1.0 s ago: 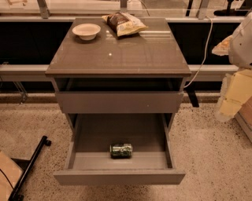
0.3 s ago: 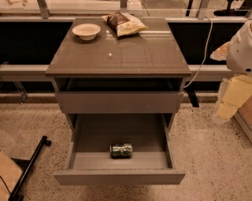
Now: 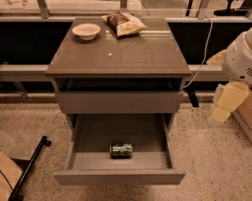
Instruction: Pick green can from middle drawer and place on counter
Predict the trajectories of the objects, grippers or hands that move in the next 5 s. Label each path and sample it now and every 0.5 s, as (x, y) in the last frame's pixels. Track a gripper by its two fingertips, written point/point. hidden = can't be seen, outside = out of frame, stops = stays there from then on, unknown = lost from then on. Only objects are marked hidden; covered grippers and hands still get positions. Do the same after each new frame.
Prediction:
robot gripper: (207, 63)/(213, 124) (202, 67)/(208, 128) (187, 80)/(192, 136) (167, 96)/(171, 146) (159, 102)/(164, 150) (156, 107)/(156, 152) (152, 111)/(152, 153) (149, 115)/(147, 154) (143, 120)/(139, 157) (136, 125)/(131, 158) (130, 130)/(124, 160)

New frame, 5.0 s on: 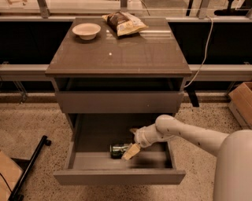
green can: (121, 150) (120, 150) (121, 151) (125, 150) (135, 144) (149, 132) (164, 93) (171, 62) (170, 62) (163, 55) (156, 54)
robot gripper: (130, 130)/(124, 160) (123, 136)/(118, 161) (120, 141)/(117, 159) (124, 143)/(121, 154) (133, 135)/(132, 148) (147, 122)/(146, 136) (160, 84)/(160, 99) (166, 53)/(166, 69) (166, 52)/(165, 68) (161, 46)/(158, 60) (155, 44)/(150, 58)

